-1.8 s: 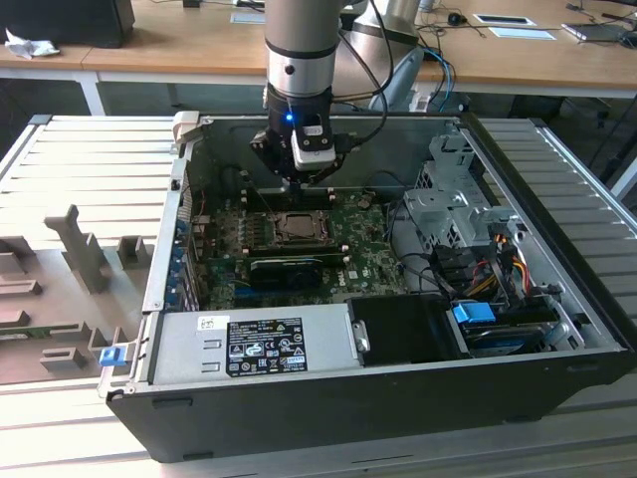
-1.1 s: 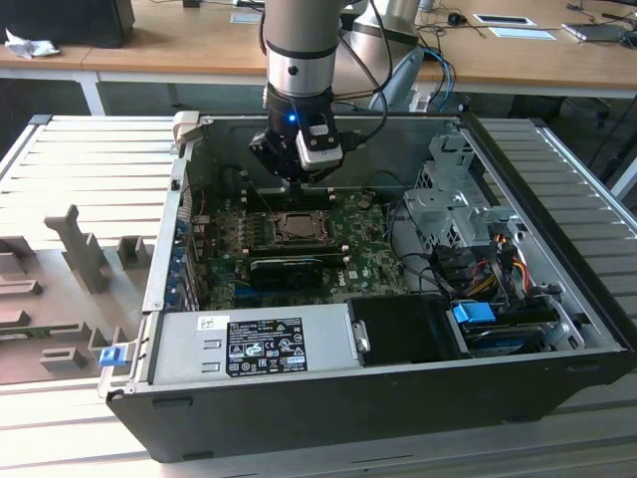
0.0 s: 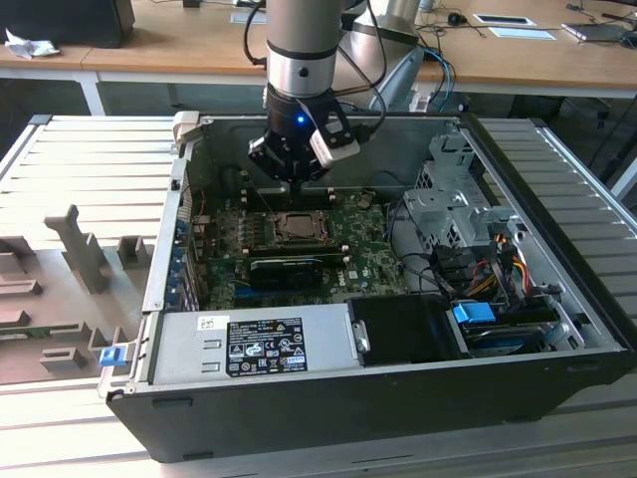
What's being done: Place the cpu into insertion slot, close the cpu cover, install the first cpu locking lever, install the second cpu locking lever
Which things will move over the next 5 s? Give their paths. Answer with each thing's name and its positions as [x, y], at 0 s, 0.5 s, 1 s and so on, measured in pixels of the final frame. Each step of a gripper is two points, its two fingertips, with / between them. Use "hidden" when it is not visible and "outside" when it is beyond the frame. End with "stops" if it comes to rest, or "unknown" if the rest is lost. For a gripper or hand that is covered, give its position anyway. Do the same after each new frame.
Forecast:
gripper: [295, 205]/[294, 205] [294, 205]/[294, 205] [290, 206]/[289, 206] [280, 206]/[280, 206] [264, 208]/[264, 208] [251, 209]/[250, 209] [247, 208]/[246, 208] [245, 200]/[244, 200] [246, 200]/[245, 200] [250, 200]/[249, 200] [257, 199]/[256, 199]

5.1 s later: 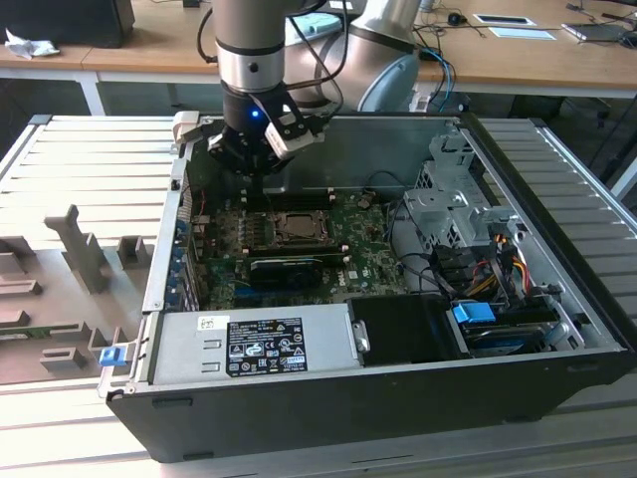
metal CPU locking lever: [267, 196] [274, 195] [283, 198] [295, 203] stops
gripper: [258, 199]/[258, 199] [268, 199]/[268, 199] [282, 198]/[282, 198] [285, 193]/[285, 193] [288, 194]/[288, 194] [288, 195]/[288, 195] [288, 198]/[288, 198] [289, 201]/[289, 201] [293, 201]/[292, 201] [295, 202]/[294, 202] [298, 203]/[298, 203]

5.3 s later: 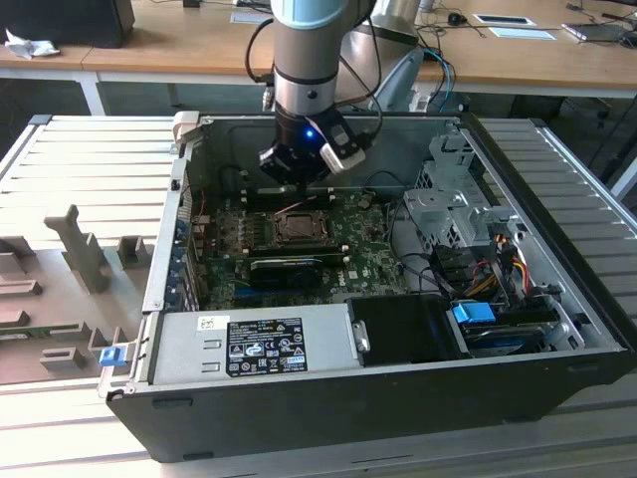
gripper: [300, 203]/[300, 203] [302, 205]/[301, 205] [302, 206]/[302, 206] [303, 207]/[302, 207] [304, 207]/[304, 207] [306, 207]/[306, 207] [307, 207]/[307, 207] [308, 209]/[308, 209] stops

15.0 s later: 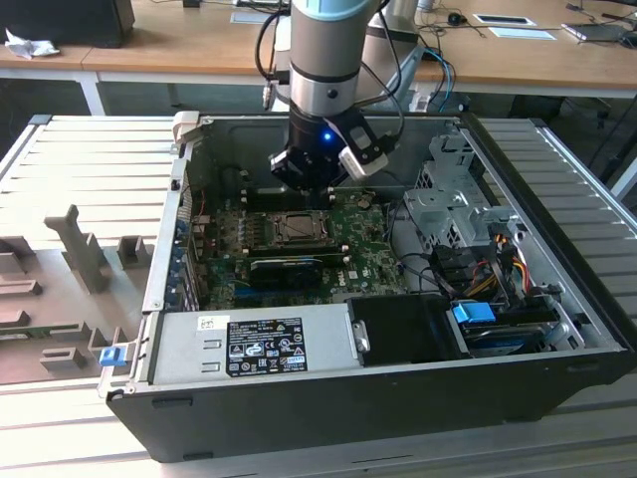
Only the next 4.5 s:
gripper: [314, 211]/[313, 211] [315, 215]/[314, 215] [315, 220]/[315, 220] [316, 224]/[315, 224] [315, 231]/[315, 232] [315, 236]/[315, 236] [308, 236]/[308, 236] [304, 237]/[303, 237] stops

